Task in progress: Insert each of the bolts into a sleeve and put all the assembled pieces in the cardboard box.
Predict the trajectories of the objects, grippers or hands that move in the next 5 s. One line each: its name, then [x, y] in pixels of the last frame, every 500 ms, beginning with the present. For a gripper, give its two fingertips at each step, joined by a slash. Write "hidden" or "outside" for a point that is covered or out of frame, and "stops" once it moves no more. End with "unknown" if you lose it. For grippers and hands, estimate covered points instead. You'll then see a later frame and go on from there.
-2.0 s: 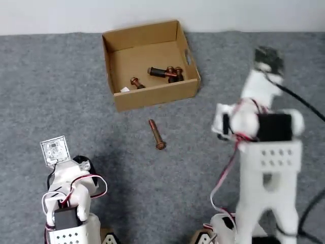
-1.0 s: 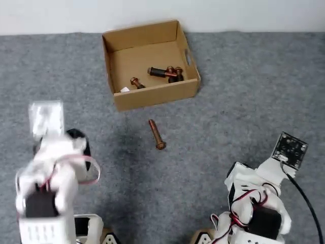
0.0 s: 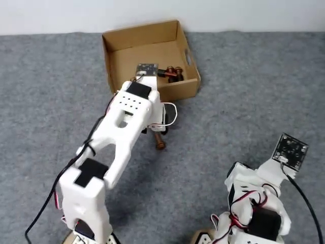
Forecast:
copper bolt: [157, 135] [157, 135] [152, 141] [134, 128] [115, 127] [104, 128] [105, 131] [107, 133] [107, 135] [108, 138] hidden
left gripper: [145, 132]/[164, 132] [147, 140]/[161, 141] [148, 146]/[156, 145] [134, 134]/[139, 127] [113, 130]/[117, 125] [101, 129]/[104, 127] [102, 130]/[105, 135] [104, 131]/[107, 142] [108, 133]/[111, 141] [111, 134]/[115, 139] [106, 134]/[111, 140]

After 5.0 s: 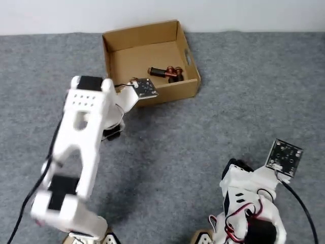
copper bolt: hidden [99, 132] [118, 134] [134, 140] [151, 152] [155, 159] [160, 168] [168, 169] [187, 152] [189, 117] [178, 60]
black sleeve: [240, 166] [226, 164] [197, 166] [171, 171] [164, 174] [163, 174] [163, 175] [169, 170] [187, 154] [189, 119] [177, 62]
left gripper: [106, 134]/[111, 140] [99, 126]/[105, 128] [114, 125]/[122, 127] [126, 131]/[137, 133] [142, 143]/[154, 145] [146, 149]/[158, 152] [148, 157]/[164, 165] [135, 148]/[150, 154] [104, 141]/[107, 142] [99, 159]/[103, 160] [102, 167]/[106, 168]
right gripper: [233, 160]/[245, 164] [219, 159]/[232, 161] [189, 163]/[202, 160] [163, 170]/[175, 163] [155, 175]/[167, 165] [155, 175]/[166, 164] [156, 175]/[166, 164] [162, 168]/[173, 158] [179, 149]/[193, 144] [180, 113]/[195, 111] [165, 61]/[179, 57]

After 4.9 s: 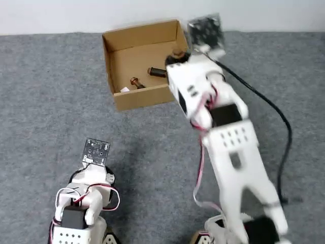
copper bolt: [178, 60] hidden hidden hidden hidden hidden hidden [153, 83] stops
black sleeve: [177, 62] hidden hidden hidden hidden hidden hidden [154, 82] stops
copper bolt with black sleeve: [141, 87] [141, 87] [139, 89] [137, 91] [135, 93] [136, 90] [137, 88] stops
right gripper: [169, 58]/[184, 55] [149, 70]/[159, 66] [145, 74]/[155, 70] [144, 77]/[156, 72] [144, 79]/[157, 74] [163, 86]/[176, 82] [183, 92]/[194, 90] [203, 110]/[212, 109] [214, 137]/[220, 136] [211, 151]/[216, 150] [209, 160]/[214, 159]

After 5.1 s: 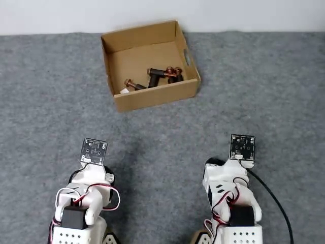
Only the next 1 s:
right gripper: [209, 161]/[214, 160] [212, 179]/[217, 178] [212, 179]/[217, 178]

